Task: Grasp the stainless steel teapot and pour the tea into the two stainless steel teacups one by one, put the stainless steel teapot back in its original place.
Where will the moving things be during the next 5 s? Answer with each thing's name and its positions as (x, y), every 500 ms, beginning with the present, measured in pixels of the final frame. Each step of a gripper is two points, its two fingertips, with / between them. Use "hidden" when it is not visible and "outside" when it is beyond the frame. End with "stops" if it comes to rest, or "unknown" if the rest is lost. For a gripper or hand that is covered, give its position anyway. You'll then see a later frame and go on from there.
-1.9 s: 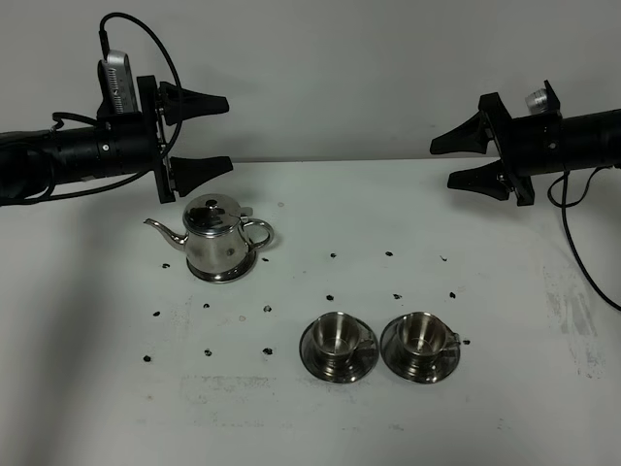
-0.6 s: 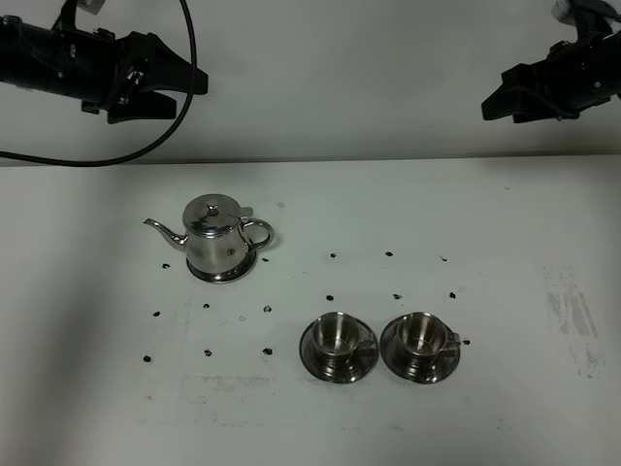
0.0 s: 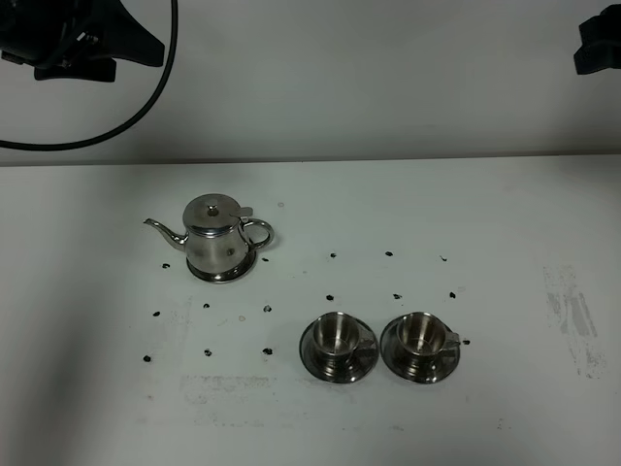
left gripper: (163, 55)/(115, 71) (138, 81)/(83, 91) (175, 130)/(133, 139) (221, 166)/(192, 175) (251, 149)/(225, 153) (274, 166)/(253, 167) (307, 195)/(284, 194) (308, 207)/(287, 205) (297, 212)/(276, 210) (287, 218)/(266, 215) (291, 222)/(269, 223)

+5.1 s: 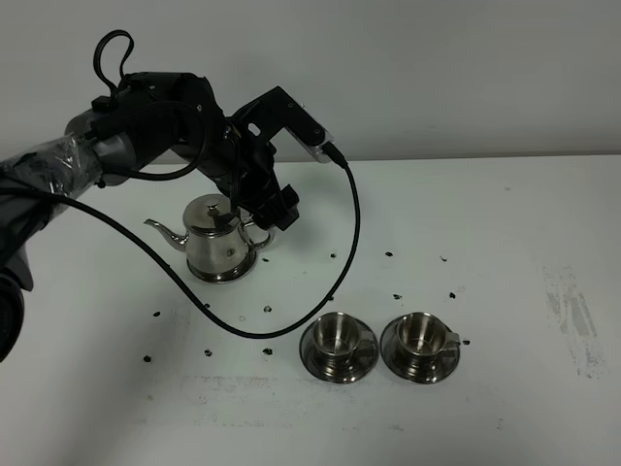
left gripper: (291, 222)/(270, 224) (292, 244)/(270, 244) (289, 256)/(271, 253) (282, 257)/(272, 244) (275, 257)/(273, 235) (270, 287)/(257, 275) (262, 317)/(239, 315) (255, 323)/(233, 319) (253, 324)/(230, 319) (250, 324)/(228, 318) (258, 337)/(237, 332)

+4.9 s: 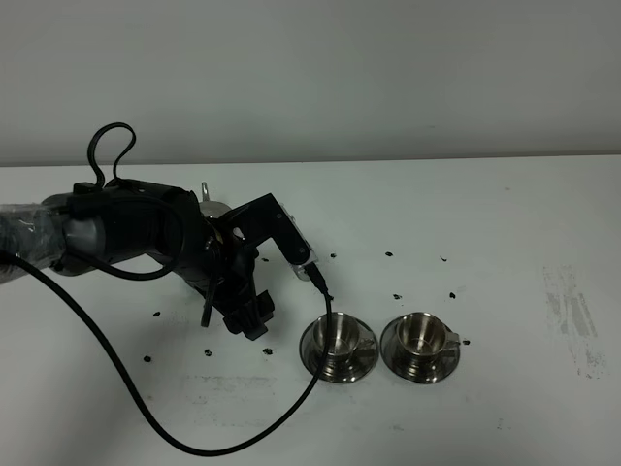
left gripper: (260, 335)/(239, 330) (250, 348)/(228, 342) (230, 353)/(208, 347) (220, 351)/(197, 345) (214, 346)/(190, 342) (198, 314)/(171, 314) (180, 265)/(162, 262) (195, 263)/(177, 254) (204, 266)/(185, 256) stops

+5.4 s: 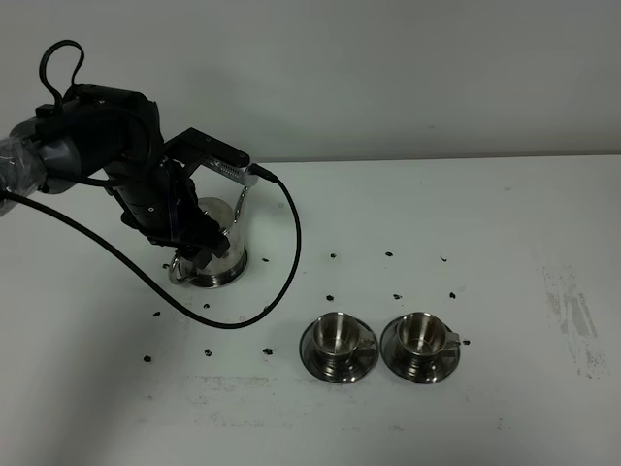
left gripper: (205, 262)/(187, 255) (213, 255)/(184, 257) stops

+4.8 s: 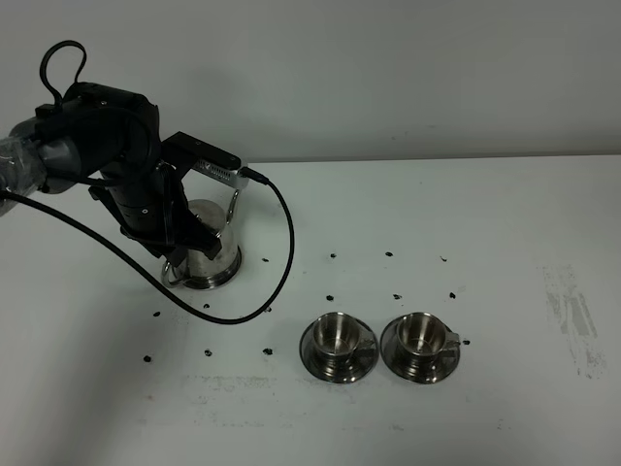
stainless steel teapot: (205, 242) (205, 241) (206, 241) (205, 241) (204, 241) (192, 231) (204, 213) (215, 190) (228, 156) (249, 159) (238, 187)
left gripper: (215, 255)/(179, 263) (216, 254)/(179, 262) (216, 253)/(180, 260) (216, 254)/(179, 261) (215, 252)/(179, 260) (213, 234)/(176, 240) (221, 225)/(185, 225) (228, 212)/(194, 208) (237, 187)/(200, 182) (249, 193)/(215, 183) (230, 219)/(206, 207)

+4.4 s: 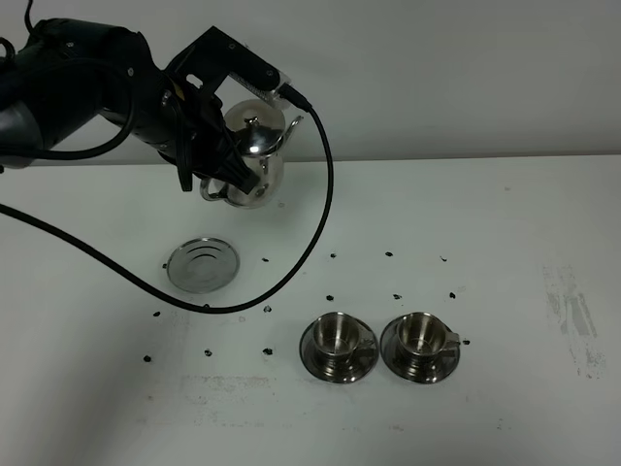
stainless steel teapot: (251, 153) (240, 181) (229, 210) (225, 222) (237, 224) (249, 238) (253, 247) (253, 255) (253, 267) (239, 285) (249, 295)
left gripper: (252, 187)/(217, 178) (234, 214)/(208, 202) (215, 240)/(198, 227) (205, 252)/(195, 239) (212, 253)/(201, 238) (217, 264)/(208, 247) (219, 269)/(212, 249) (221, 271)/(215, 249) (220, 279)/(216, 253) (206, 291)/(205, 266) (218, 297)/(218, 275)

